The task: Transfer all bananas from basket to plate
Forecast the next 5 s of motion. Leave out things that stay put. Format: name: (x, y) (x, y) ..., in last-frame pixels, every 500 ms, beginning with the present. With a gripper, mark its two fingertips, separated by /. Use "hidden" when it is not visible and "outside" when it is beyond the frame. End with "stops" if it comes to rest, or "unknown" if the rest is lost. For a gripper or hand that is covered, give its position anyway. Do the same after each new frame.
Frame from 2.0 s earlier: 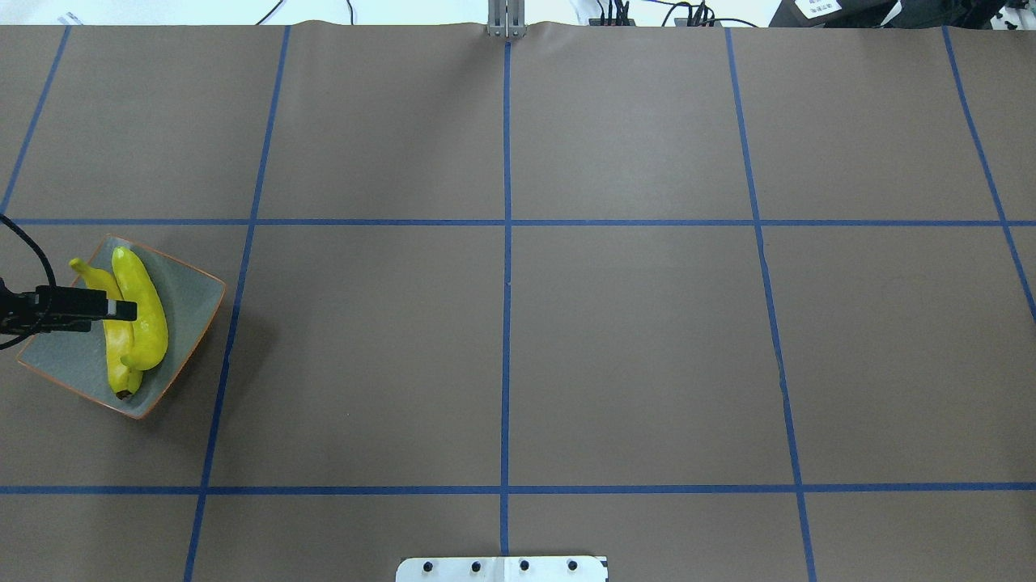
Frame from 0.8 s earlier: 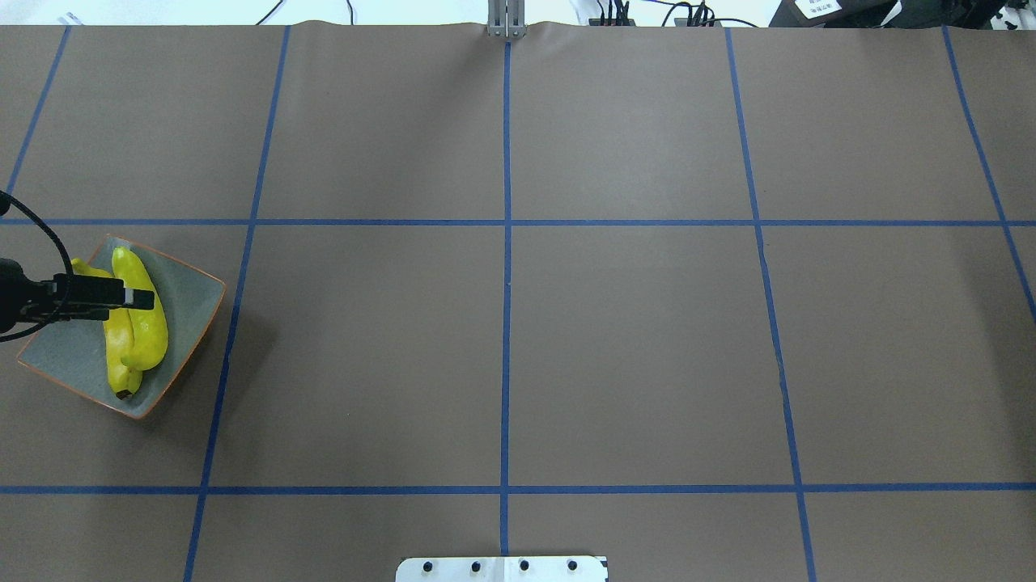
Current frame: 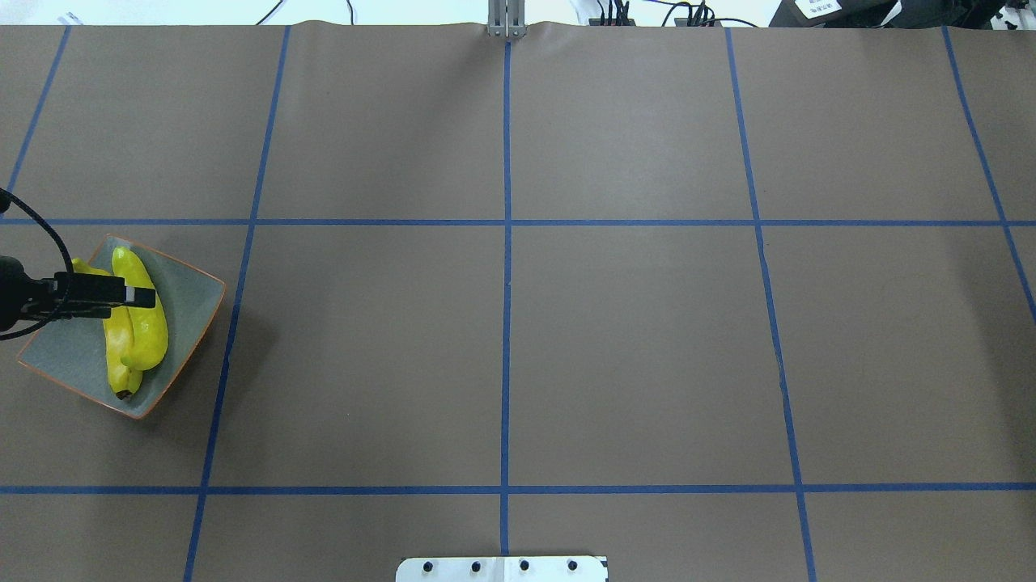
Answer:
yellow curved banana: hidden hidden hidden (868, 112) (705, 121) (578, 150) (510, 157) (451, 188) (439, 204) (442, 209) (430, 212)
robot's left gripper: (114, 309)/(155, 300) (135, 296)/(174, 288) (173, 272)/(210, 265) (228, 239)/(263, 229) (297, 207)/(331, 170) (332, 189)/(363, 133) (401, 177)/(425, 105) (424, 181)/(447, 110) (426, 181)/(448, 115) (435, 167)/(447, 134) (432, 166)/(443, 133)
robot's right gripper: outside outside (1025, 132)/outside (845, 116)/(871, 107) (686, 127)/(715, 123) (559, 152)/(591, 151) (493, 157)/(528, 158) (432, 187)/(469, 188) (415, 201)/(452, 202) (418, 198)/(456, 199) (439, 192)/(508, 195)

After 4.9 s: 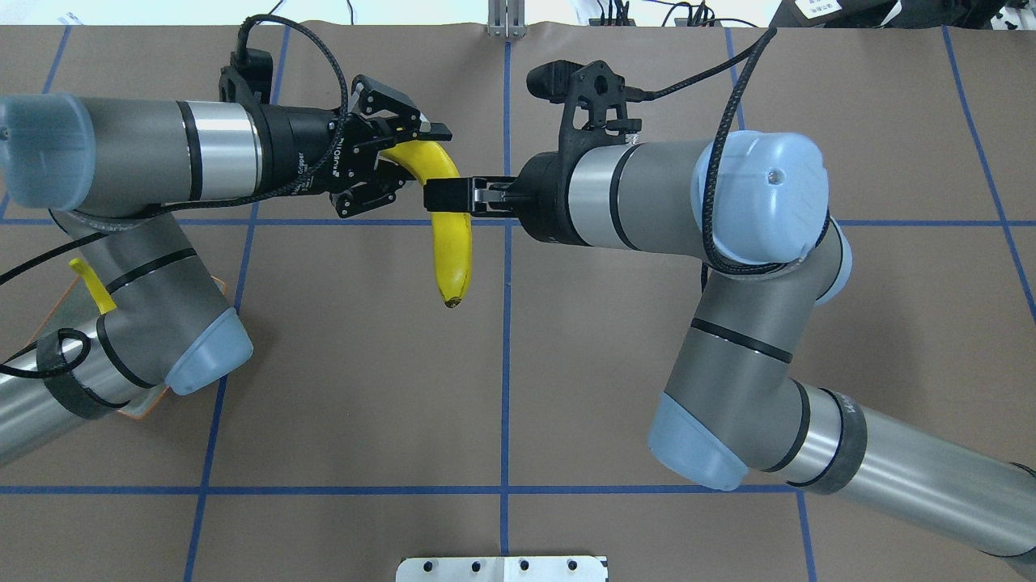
yellow curved banana: (444, 209) (381, 223) (269, 255) (174, 284) (169, 291) (163, 298) stops
robot's left gripper: (433, 166)/(445, 133) (385, 180)/(395, 150) (259, 197)/(271, 171) (157, 246)/(176, 229) (138, 258)/(159, 241) (124, 260)/(164, 227) (74, 238)/(115, 209) (66, 240)/(108, 217) (70, 240)/(112, 218) stops
robot's right gripper: (429, 196)/(496, 198) (535, 160)/(598, 168) (684, 140)/(744, 149) (803, 173)/(863, 166) (834, 177)/(894, 166) (845, 175)/(905, 164) (952, 191)/(1010, 170) outside outside outside outside

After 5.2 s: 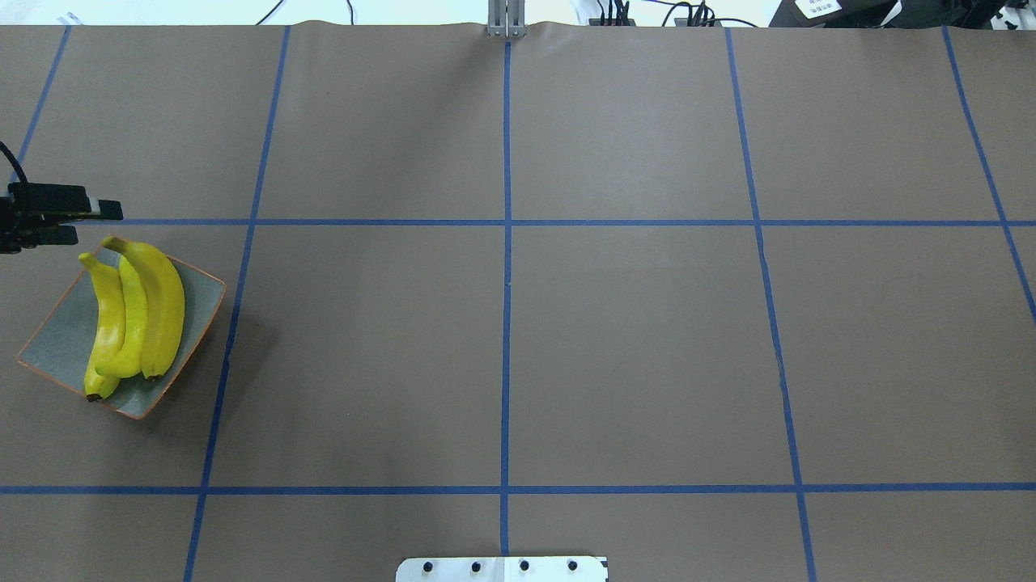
yellow banana: hidden hidden hidden hidden hidden hidden (740, 102) (646, 132) (522, 198) (472, 227) (456, 235)
robot's left gripper: (78, 235)/(120, 213) (80, 232)/(122, 211) (80, 233)/(121, 211) (81, 233)/(122, 211) (88, 229)/(129, 207) (101, 220)/(141, 198) (141, 191)/(177, 167) (252, 152)/(285, 117) (343, 203)/(380, 174) (388, 259)/(425, 238) (410, 288)/(447, 272)
robot's right gripper: outside outside outside outside outside (1032, 86)/outside (820, 61)/(848, 78) (642, 99)/(670, 119) (518, 162)/(550, 180) (471, 183)/(505, 202) (456, 187)/(490, 206)

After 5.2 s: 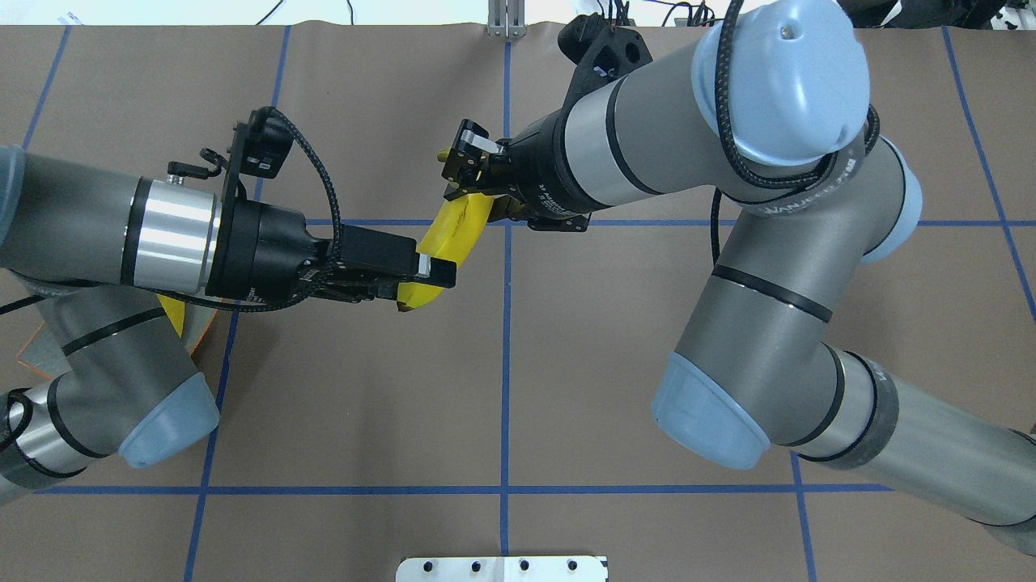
yellow banana: (450, 238) (440, 247) (434, 254) (427, 256) (367, 251) (217, 249) (65, 287) (58, 310) (74, 327) stops
robot's left gripper: (415, 288)/(451, 273) (420, 287)/(454, 273) (428, 284)/(460, 270) (441, 271)/(459, 264) (404, 280)/(421, 272) (237, 274)/(252, 266) (66, 312)/(86, 311) (23, 345)/(47, 345) (23, 346)/(50, 347) outside/(53, 329) outside
robot's right gripper: (451, 193)/(485, 212) (442, 200)/(477, 220) (434, 207)/(469, 226) (425, 205)/(467, 226) (437, 164)/(516, 204) (579, 141)/(646, 170) (701, 160)/(766, 173) (797, 170)/(863, 168) (838, 165)/(903, 161) (849, 167)/(915, 163) (896, 181)/(960, 176)

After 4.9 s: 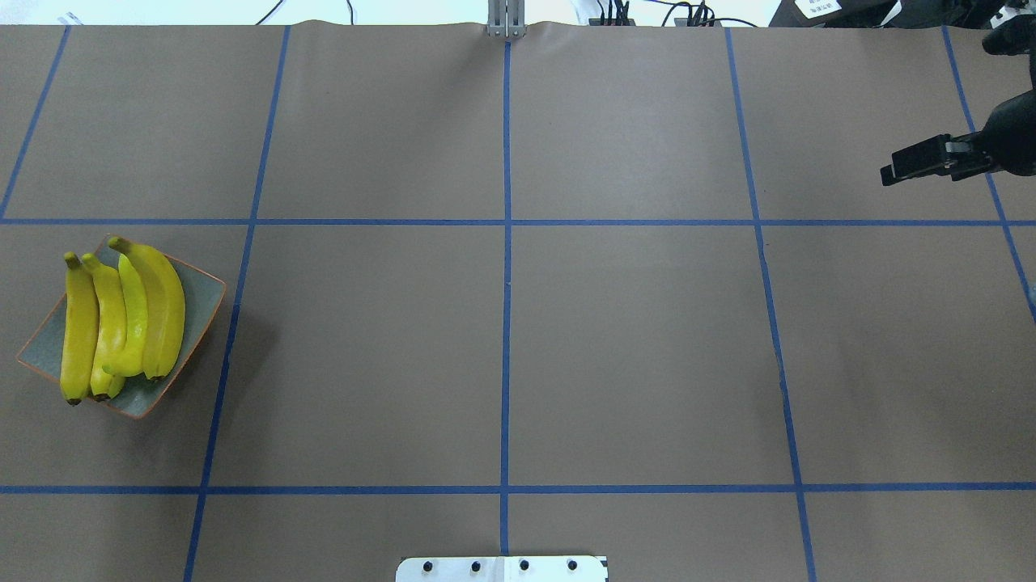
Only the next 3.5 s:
robot's right gripper: (883, 178)/(948, 172) (941, 201)/(1003, 195) (1008, 206)/outside outside outside outside stops

